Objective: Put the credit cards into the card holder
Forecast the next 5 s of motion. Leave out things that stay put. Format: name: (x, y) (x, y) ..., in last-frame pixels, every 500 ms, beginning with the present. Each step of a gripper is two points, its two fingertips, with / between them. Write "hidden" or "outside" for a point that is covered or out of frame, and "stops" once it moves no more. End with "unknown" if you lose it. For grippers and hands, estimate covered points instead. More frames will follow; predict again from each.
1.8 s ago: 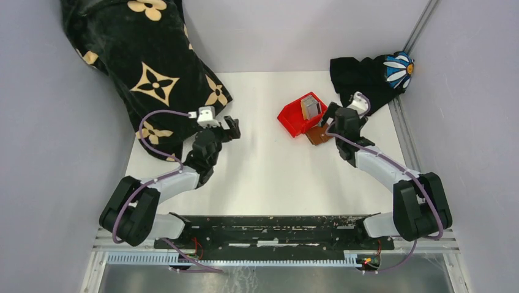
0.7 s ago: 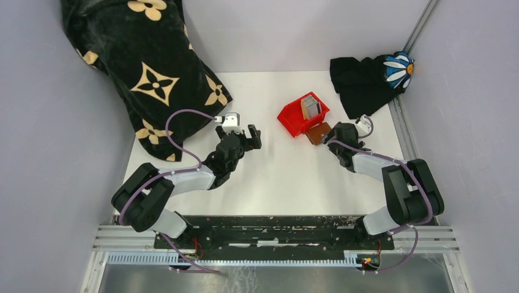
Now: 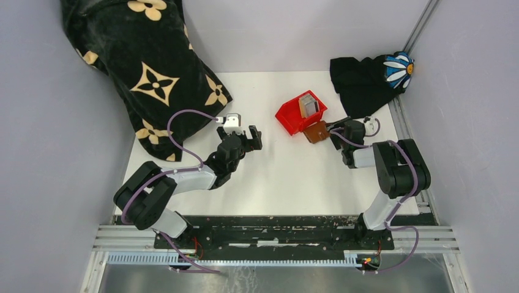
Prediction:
brown leather card holder: (316, 132) (316, 132) (317, 134) (311, 147) (292, 162) (277, 166) (271, 167) (272, 168) stops
robot's left gripper: (239, 132)/(259, 132) (239, 132)/(259, 132) (240, 136)/(260, 136) (252, 139)/(270, 143) (255, 157)/(271, 163) (252, 165)/(266, 171) (257, 169)/(267, 172) (262, 169)/(268, 171) (265, 170)/(268, 170) stops
robot's right gripper: (326, 125)/(331, 135) (324, 137)/(324, 137) (324, 139)/(324, 139) (322, 143)/(322, 143) (299, 157)/(299, 157) (280, 160)/(280, 160) (280, 160)/(285, 160) (277, 151)/(298, 143) (277, 138)/(293, 134) (274, 163)/(291, 156) (272, 169)/(287, 162)

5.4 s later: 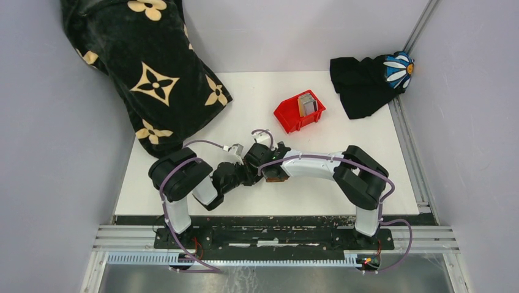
brown leather card holder: (276, 168) (278, 168) (281, 166) (283, 168) (284, 167) (286, 166) (290, 163) (293, 162) (297, 161) stops
robot's left gripper: (265, 172)/(266, 172) (265, 172)/(266, 172) (265, 172)/(267, 171) (270, 167)/(276, 167) (272, 166)/(278, 166) (275, 165)/(280, 164) (279, 162)/(283, 162) (281, 158)/(285, 158) (283, 156)/(287, 156) (284, 158)/(291, 157) (289, 160)/(296, 160)
robot's right gripper: (273, 168)/(287, 162) (276, 166)/(286, 162) (278, 164)/(289, 161) (281, 166)/(293, 162) (283, 165)/(295, 161) (285, 165)/(297, 162) (290, 162)/(299, 160) (293, 160)/(304, 159) (299, 160)/(307, 159) (302, 160)/(306, 160) (304, 161)/(305, 161)

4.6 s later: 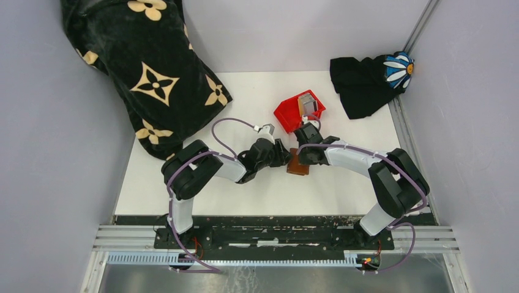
brown leather card holder: (298, 162) (300, 162) (302, 162) (295, 163) (288, 163) stops
silver credit card: (308, 104) (308, 104) (308, 104) (308, 104) (308, 104) hidden hidden hidden hidden hidden (293, 107)
robot's left gripper: (285, 158)/(292, 158) (290, 160)/(296, 160) (293, 159)/(293, 159) (284, 161)/(284, 161) (276, 162)/(277, 162) (261, 165)/(271, 163) (249, 142)/(261, 138) (251, 118)/(262, 114) (256, 111)/(267, 106) (254, 111)/(265, 107) (248, 126)/(259, 122)
robot's right gripper: (302, 161)/(306, 161) (305, 161)/(306, 161) (309, 161)/(309, 161) (313, 162)/(313, 162) (315, 165)/(315, 165) (310, 140)/(318, 141) (306, 112)/(314, 113) (306, 111)/(315, 114) (305, 115)/(314, 118) (307, 118)/(313, 119) (304, 118)/(307, 118)

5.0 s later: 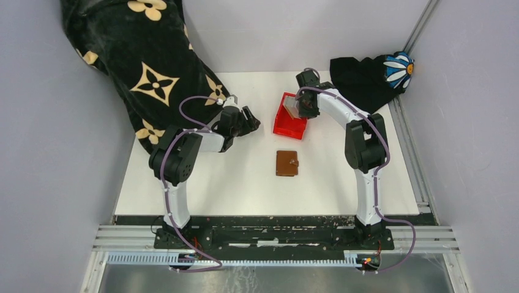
red plastic bin: (292, 116) (285, 118) (281, 120) stops
silver credit card: (293, 107) (283, 108) (280, 110) (279, 111) stops
robot's left gripper: (248, 126)/(259, 122) (249, 130)/(259, 126) (248, 129)/(258, 125) (246, 127)/(256, 124) (239, 113)/(243, 111) (236, 125)/(250, 117) (243, 123)/(259, 118) (247, 125)/(263, 122) stops
robot's right gripper: (303, 118)/(307, 118) (294, 118)/(297, 117) (292, 120)/(299, 118) (291, 102)/(302, 99) (274, 81)/(295, 76) (269, 101)/(287, 97) (273, 102)/(289, 100) (272, 106)/(288, 105) (271, 107)/(284, 107) (271, 107)/(280, 108) (271, 107)/(279, 108)

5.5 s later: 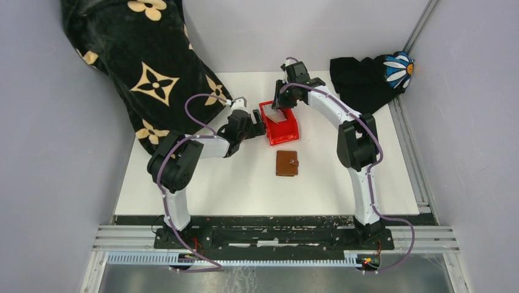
silver credit card: (276, 113) (277, 114) (282, 113) (287, 118) (290, 143) (290, 169) (286, 180) (282, 179) (284, 178) (283, 163) (282, 157)
robot's left gripper: (249, 129)/(265, 125) (250, 129)/(266, 126) (249, 129)/(266, 126) (241, 127)/(259, 122) (255, 138)/(270, 141) (273, 157)/(283, 168) (277, 168)/(284, 180) (282, 177)/(285, 185) (283, 181)/(283, 181) (282, 166)/(282, 166) (283, 158)/(283, 158)
robot's right gripper: (273, 107)/(277, 107) (279, 111)/(279, 111) (284, 108)/(284, 108) (288, 104)/(288, 104) (298, 139)/(298, 139) (297, 168)/(297, 168) (291, 174)/(291, 174) (287, 172)/(287, 172) (289, 169)/(289, 169) (291, 154)/(299, 153) (288, 157)/(296, 157)

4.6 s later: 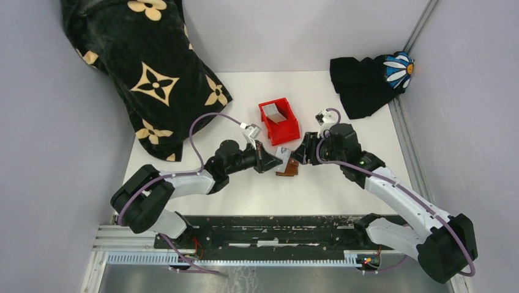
silver credit card: (282, 159) (282, 156) (283, 155) (281, 152) (284, 154) (287, 153) (289, 157) (292, 160) stops
robot's left gripper: (282, 161)/(282, 161) (284, 158)/(284, 158) (285, 156)/(285, 156) (283, 154)/(283, 154) (276, 155)/(282, 152) (262, 158)/(269, 157) (261, 161)/(269, 161) (266, 161)/(273, 161) stops
robot's right gripper: (291, 155)/(300, 154) (286, 155)/(294, 155) (286, 152)/(291, 153) (282, 150)/(282, 150) (284, 150)/(284, 150) (286, 149)/(286, 149) (289, 155)/(289, 155) (290, 154)/(290, 154) (291, 157)/(291, 157) stops

